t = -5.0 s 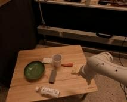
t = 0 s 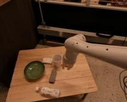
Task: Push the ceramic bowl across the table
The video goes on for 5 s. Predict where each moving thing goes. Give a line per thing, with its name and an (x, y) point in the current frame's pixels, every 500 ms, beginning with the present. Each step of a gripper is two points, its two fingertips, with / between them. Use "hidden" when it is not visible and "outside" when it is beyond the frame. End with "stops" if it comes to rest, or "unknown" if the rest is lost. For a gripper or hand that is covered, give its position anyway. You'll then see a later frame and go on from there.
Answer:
robot's right gripper: (68, 69)/(61, 68) (64, 68)/(62, 67) (62, 70)/(60, 69) (62, 71)/(59, 71) (61, 73)/(59, 73) (60, 74)/(58, 74) (60, 74)/(58, 74) (60, 75)/(57, 75) (57, 75)/(55, 75) (54, 75)/(53, 75) (51, 74)/(50, 74)

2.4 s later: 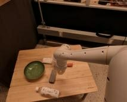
robot's right gripper: (60, 73)/(58, 74) (60, 74)/(58, 74) (59, 74)/(57, 75) (59, 75)/(55, 75) (54, 75)/(54, 75) (51, 74)/(51, 74) (49, 75)/(48, 75) (47, 74)/(46, 75) (47, 74)/(46, 74) (47, 74)/(46, 74) (48, 74)/(47, 74)

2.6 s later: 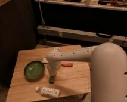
green ceramic bowl: (34, 71) (34, 71) (34, 71) (34, 71) (34, 71) (34, 71) (34, 71) (34, 71) (34, 71) (32, 70) (29, 70)
robot's right gripper: (51, 74)/(50, 74) (48, 75)/(47, 75) (47, 74)/(46, 74) (47, 73)/(46, 73) (47, 74)/(47, 74) (48, 74)/(47, 74) (49, 74)/(48, 74) (49, 74)/(48, 74) (47, 74)/(46, 74) (43, 73)/(42, 73) (41, 72)/(41, 72)

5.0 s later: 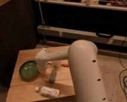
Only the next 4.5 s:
green ceramic bowl: (29, 70) (29, 70) (29, 70) (28, 70) (28, 70) (28, 70) (27, 70) stops
robot's right gripper: (41, 72)/(41, 72) (39, 72)/(38, 72) (41, 72)/(40, 72) (41, 72)/(40, 72) (41, 71)/(40, 72) (42, 71)/(41, 71) (42, 70)/(41, 70) (42, 70)/(41, 70) (43, 69)/(42, 69) (39, 70)/(39, 70)

